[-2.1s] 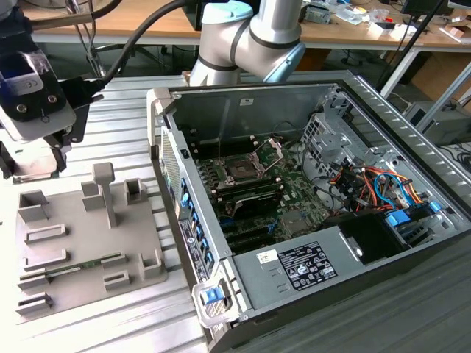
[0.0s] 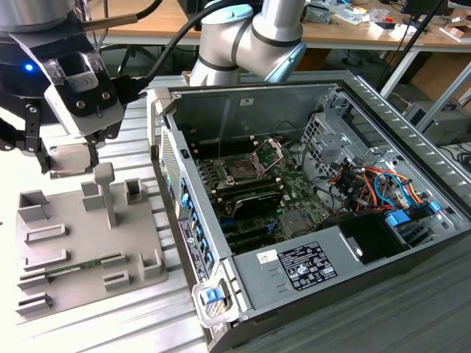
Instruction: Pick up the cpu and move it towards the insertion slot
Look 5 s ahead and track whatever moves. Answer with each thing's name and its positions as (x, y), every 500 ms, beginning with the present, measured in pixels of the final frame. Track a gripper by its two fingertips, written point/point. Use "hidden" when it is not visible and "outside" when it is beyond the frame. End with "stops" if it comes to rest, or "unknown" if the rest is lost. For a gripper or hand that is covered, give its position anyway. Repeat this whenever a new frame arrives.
square silver CPU chip: (70, 160) (80, 159) (90, 158) (100, 156) (110, 155) (115, 155) (120, 154) (125, 153) (129, 152) (134, 152) (138, 151)
gripper: (96, 163)/(55, 170) (104, 162)/(65, 168) (114, 160)/(75, 167) (127, 158)/(90, 165) (134, 157)/(97, 163) (139, 156)/(103, 163) (143, 156)/(107, 162) (146, 155)/(110, 161) (150, 155)/(115, 161) (155, 154)/(120, 160) (159, 153)/(124, 159)

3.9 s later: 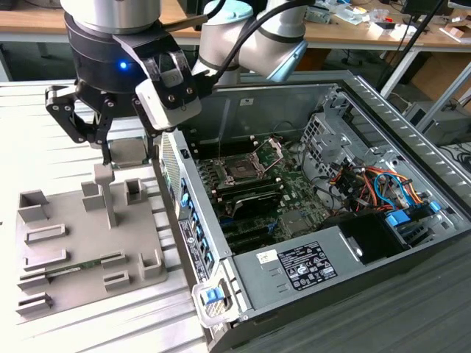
square silver CPU chip: (128, 152) (133, 152) (137, 151) (141, 151) (147, 150) (154, 149) (160, 148) (167, 147) (174, 146) (179, 146) (183, 146)
gripper: (149, 155)/(114, 161) (154, 154)/(119, 160) (158, 154)/(123, 159) (162, 153)/(128, 159) (168, 152)/(134, 158) (176, 151)/(142, 156) (180, 150)/(147, 156) (185, 149)/(153, 155) (191, 149)/(159, 154) (197, 148)/(166, 153) (201, 147)/(170, 152)

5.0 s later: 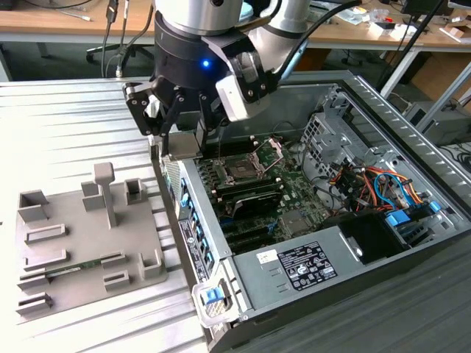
square silver CPU chip: (183, 146) (188, 145) (193, 144) (198, 144) (203, 143) (208, 143) (212, 142) (217, 142) (221, 141) (225, 141) (229, 140)
gripper: (201, 147)/(170, 152) (207, 146)/(177, 151) (211, 145)/(181, 150) (215, 145)/(185, 150) (219, 144)/(189, 149) (223, 144)/(194, 148) (228, 143)/(199, 148) (231, 142)/(202, 147) (235, 142)/(206, 147) (238, 141)/(210, 146) (242, 141)/(214, 145)

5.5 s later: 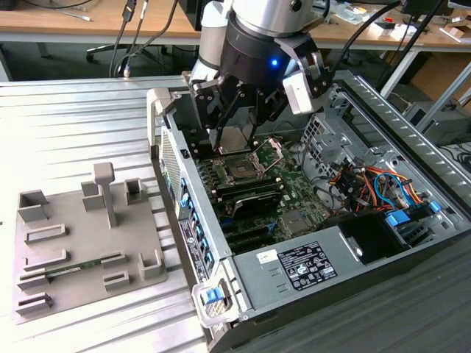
square silver CPU chip: (233, 140) (236, 139) (240, 139) (243, 138) (247, 138) (251, 137) (260, 136) (266, 135) (269, 135) (271, 136) (273, 136)
gripper: (246, 140)/(218, 145) (249, 140)/(222, 144) (253, 139)/(226, 144) (256, 139)/(230, 143) (259, 138)/(233, 143) (263, 138)/(237, 142) (267, 137)/(241, 141) (277, 136)/(252, 140) (280, 135)/(255, 139) (281, 135)/(257, 139) (283, 136)/(259, 140)

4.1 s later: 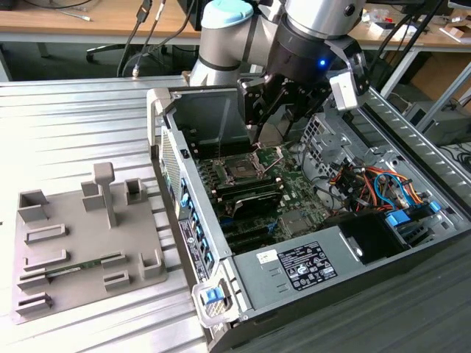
square silver CPU chip: (269, 135) (271, 136) (273, 136) (275, 136) (277, 136) (279, 137) (280, 137) (281, 137) (283, 137) stops
gripper: (280, 135)/(255, 139) (282, 135)/(257, 139) (284, 136)/(259, 140) (285, 136)/(261, 140) (287, 137)/(263, 141) (288, 137)/(264, 141) (289, 137)/(266, 141) (291, 137)/(267, 141) (292, 137)/(269, 142) stops

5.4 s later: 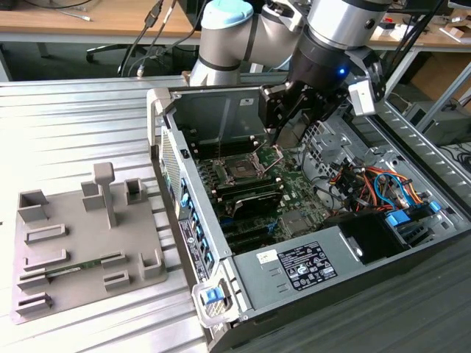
square silver CPU chip: (286, 137) (289, 137) (291, 138) (293, 138) (294, 139) (296, 140) (297, 140) (298, 141) (300, 141) stops
gripper: (296, 138)/(273, 142) (298, 138)/(275, 142) (300, 138)/(277, 142) (301, 138)/(279, 142) (302, 139)/(280, 143) (304, 139)/(281, 143) (305, 140)/(283, 144) (306, 140)/(285, 144) (308, 140)/(286, 144) stops

